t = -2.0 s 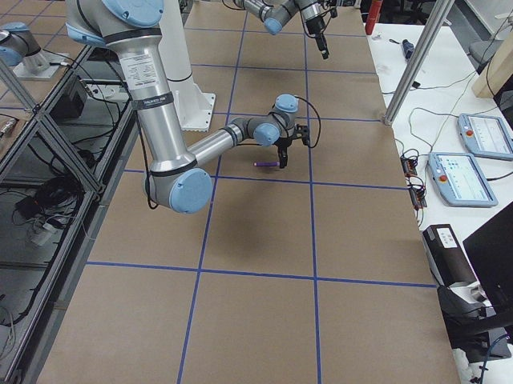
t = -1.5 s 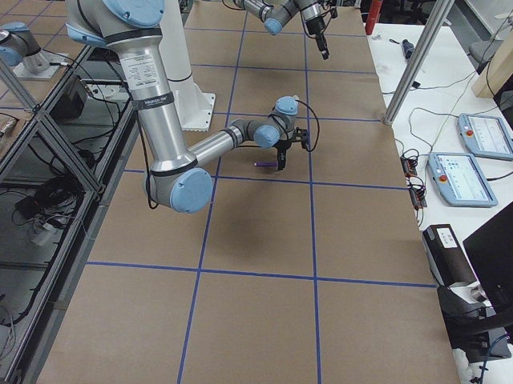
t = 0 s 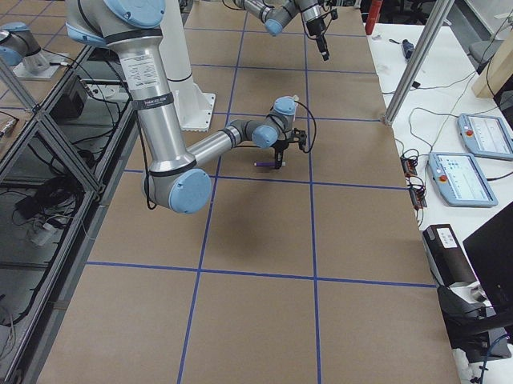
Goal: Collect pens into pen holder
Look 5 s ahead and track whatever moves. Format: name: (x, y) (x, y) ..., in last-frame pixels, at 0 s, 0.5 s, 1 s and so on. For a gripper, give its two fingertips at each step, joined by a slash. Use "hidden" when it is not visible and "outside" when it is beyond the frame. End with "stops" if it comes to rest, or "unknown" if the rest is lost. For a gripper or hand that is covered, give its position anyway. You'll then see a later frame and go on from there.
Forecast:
purple pen: (269, 164) (270, 163) (270, 162) (273, 157) (282, 140) (291, 121) (301, 102) (300, 94) (295, 91) (291, 90) (291, 96)
robot's left gripper: (327, 59)/(326, 62) (327, 60)/(326, 63) (327, 59)/(326, 63) (327, 59)/(326, 63) (330, 56)/(329, 59) (331, 50)/(329, 55) stops
robot's right gripper: (277, 159)/(277, 169) (277, 160)/(277, 168) (277, 161)/(277, 167) (277, 159)/(277, 162) (289, 139)/(289, 142) (308, 115)/(308, 118) (317, 94)/(318, 97) (307, 82)/(309, 85) (297, 83)/(298, 86) (297, 84)/(299, 87) (297, 88)/(299, 91)

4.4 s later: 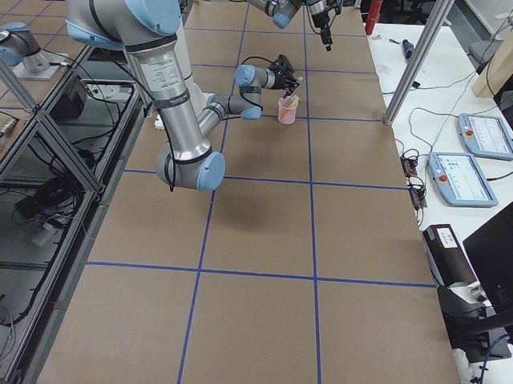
purple pen: (292, 88) (291, 94) (290, 100) (289, 104) hidden hidden hidden hidden (289, 107) stops
robot's left gripper: (330, 47)/(328, 53) (330, 48)/(328, 54) (330, 48)/(328, 54) (332, 43)/(330, 49) (332, 27)/(330, 33) (330, 15)/(328, 24) outside/(321, 8) outside/(303, 8) (298, 1)/(294, 9) outside/(292, 2) outside
robot's right gripper: (297, 83)/(299, 86) (298, 88)/(299, 90) (294, 86)/(298, 94) (290, 77)/(298, 92) (301, 85)/(308, 101) (316, 113)/(319, 133) (321, 160)/(323, 181) (302, 204)/(306, 227) (299, 216)/(301, 240) (296, 223)/(296, 249) (288, 230)/(288, 257)

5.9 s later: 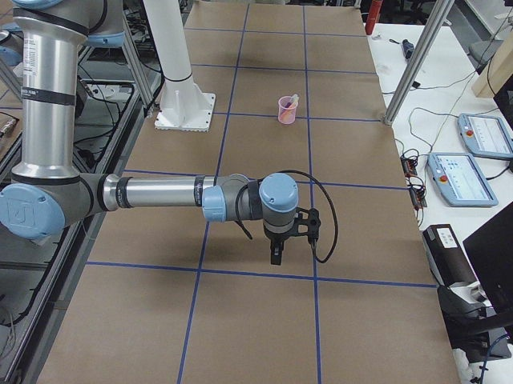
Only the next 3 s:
robot's right gripper: (279, 230)/(277, 258) (280, 237)/(279, 265) (286, 238)/(285, 267) (287, 235)/(285, 263) stops

